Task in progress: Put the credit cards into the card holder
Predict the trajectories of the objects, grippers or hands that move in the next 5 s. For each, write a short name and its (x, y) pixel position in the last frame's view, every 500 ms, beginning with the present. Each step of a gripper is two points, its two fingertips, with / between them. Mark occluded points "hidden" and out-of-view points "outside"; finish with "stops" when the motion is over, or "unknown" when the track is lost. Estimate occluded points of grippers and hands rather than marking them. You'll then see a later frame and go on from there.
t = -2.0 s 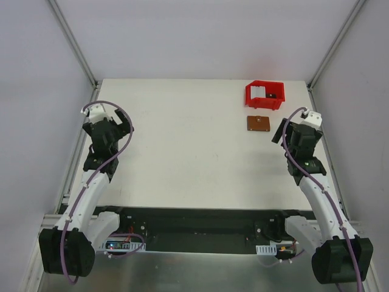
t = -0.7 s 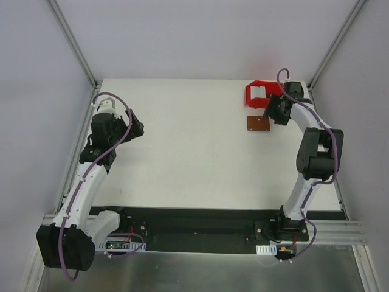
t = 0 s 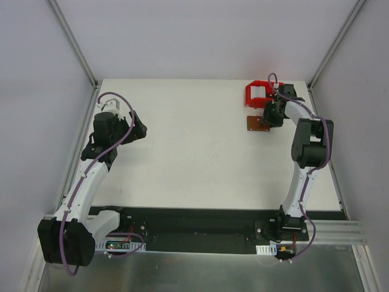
brown leather card holder: (258, 123) (237, 135) (211, 156) (203, 162) stops
red plastic bin with cards: (265, 95) (265, 95) (265, 95) (265, 95) (265, 95) (265, 95) (264, 95) (261, 96) (255, 104) (241, 119) (226, 129)
robot's left gripper: (126, 132)/(146, 127) (135, 135)/(153, 131) (146, 139)/(163, 136) (169, 150)/(185, 150) (176, 157)/(191, 158) (175, 156)/(191, 157) (175, 156)/(191, 157) (174, 156)/(190, 157) (174, 157)/(190, 157) (173, 156)/(190, 156) (169, 162)/(186, 160)
robot's right gripper: (262, 125)/(270, 126) (249, 134)/(249, 134) (221, 152)/(222, 151) (217, 140)/(222, 138) (266, 102)/(275, 106) (272, 98)/(280, 105) (274, 94)/(281, 102) (273, 97)/(278, 104) (270, 104)/(274, 109) (255, 121)/(260, 126) (236, 135)/(242, 141)

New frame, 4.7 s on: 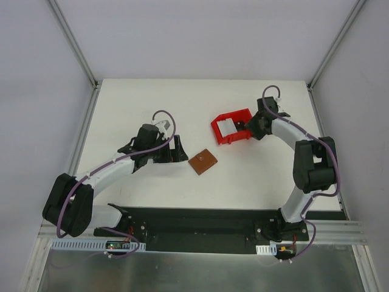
brown leather card holder: (203, 162) (203, 162) (203, 163) (203, 163) (205, 165) (207, 166) (210, 169) (209, 169) (209, 170) (209, 176) (209, 180)
red plastic bin with cards: (233, 127) (220, 132) (217, 134) stops
robot's left gripper: (172, 158)/(188, 157) (168, 165)/(185, 163) (167, 171)/(184, 169) (170, 172)/(186, 171) (178, 159)/(194, 161) (192, 159)/(202, 162) (203, 189)/(212, 193) (190, 172)/(205, 177) (200, 170)/(212, 172) (205, 192)/(215, 195) (191, 169)/(206, 174)
robot's right gripper: (247, 129)/(252, 135) (230, 136)/(237, 143) (229, 138)/(235, 144) (226, 136)/(237, 143) (225, 151)/(236, 155) (221, 165)/(230, 169) (212, 165)/(220, 169) (211, 165)/(219, 168) (208, 163)/(216, 166) (202, 167)/(210, 169) (215, 171)/(225, 172)

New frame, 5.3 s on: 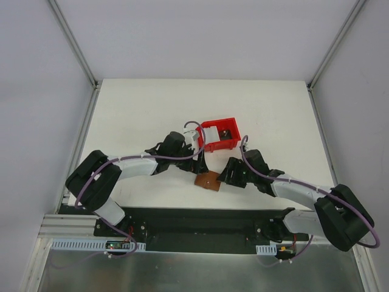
brown leather card holder: (208, 181) (206, 179) (207, 179) (205, 180) (203, 181) (202, 182) (202, 181) (201, 181) (200, 181) stops
robot's left gripper: (194, 166)/(209, 170) (194, 177)/(205, 179) (188, 172)/(203, 176) (197, 172)/(207, 175) (199, 179)/(205, 180) (197, 179)/(201, 180) (198, 178)/(198, 179) (198, 177)/(199, 177) (197, 177)/(197, 177) stops
robot's right gripper: (217, 179)/(226, 182) (210, 171)/(216, 173) (216, 168)/(223, 170) (213, 183)/(219, 185) (209, 182)/(213, 184) (208, 182)/(212, 184) (211, 181)/(217, 182) (207, 180)/(212, 179) (203, 182)/(206, 181) (202, 184)/(204, 183) (201, 186)/(201, 186)

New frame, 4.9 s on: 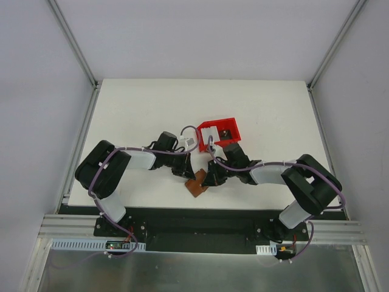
brown leather card holder: (199, 183) (197, 180) (193, 175) (192, 180) (189, 180) stops
robot's left gripper: (196, 177)/(196, 177) (193, 175)/(193, 175) (185, 172)/(186, 172) (188, 178)/(189, 178) (184, 176)/(184, 176) stops
robot's right gripper: (201, 185)/(201, 185) (200, 193)/(200, 193) (203, 192)/(209, 190) (194, 178)/(206, 178) (195, 182)/(208, 182) (190, 178)/(202, 178) (191, 179)/(199, 178) (195, 181)/(200, 180) (198, 183)/(203, 182) stops

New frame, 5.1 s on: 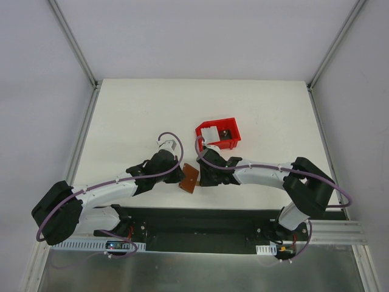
brown leather card holder: (189, 178) (189, 178) (193, 175) (195, 174) (196, 173) (196, 173) (197, 173) (197, 171) (197, 174) (197, 180) (201, 182)
robot's left gripper: (184, 175)/(185, 175) (184, 175)/(185, 175) (177, 173)/(192, 174) (188, 170)/(202, 172) (190, 171)/(199, 173) (193, 167)/(198, 168) (194, 167)/(197, 168) (194, 168)/(195, 168) (189, 172)/(190, 172) (183, 176)/(184, 176) (187, 179)/(187, 179)
robot's right gripper: (201, 184)/(204, 183) (202, 183)/(202, 183) (205, 174)/(205, 174) (204, 174)/(204, 174) (205, 173)/(205, 173) (205, 172)/(205, 172) (205, 172)/(205, 172) (205, 172)/(205, 172) (196, 165)/(196, 165) (226, 182)/(226, 182) (229, 184)/(229, 184)

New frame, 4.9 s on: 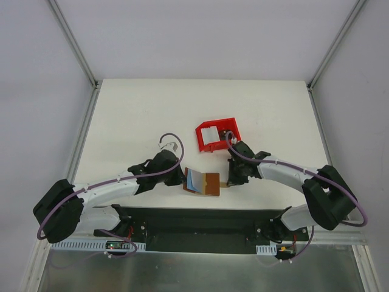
robot's right gripper: (229, 184)/(229, 184) (228, 181)/(228, 181) (227, 181)/(228, 181) (227, 181)/(227, 181) (226, 181)/(226, 181) (226, 181)/(226, 181) (223, 179)/(228, 179) (202, 168)/(210, 167) (201, 177)/(208, 175) (213, 176)/(214, 176) (205, 170)/(206, 170)

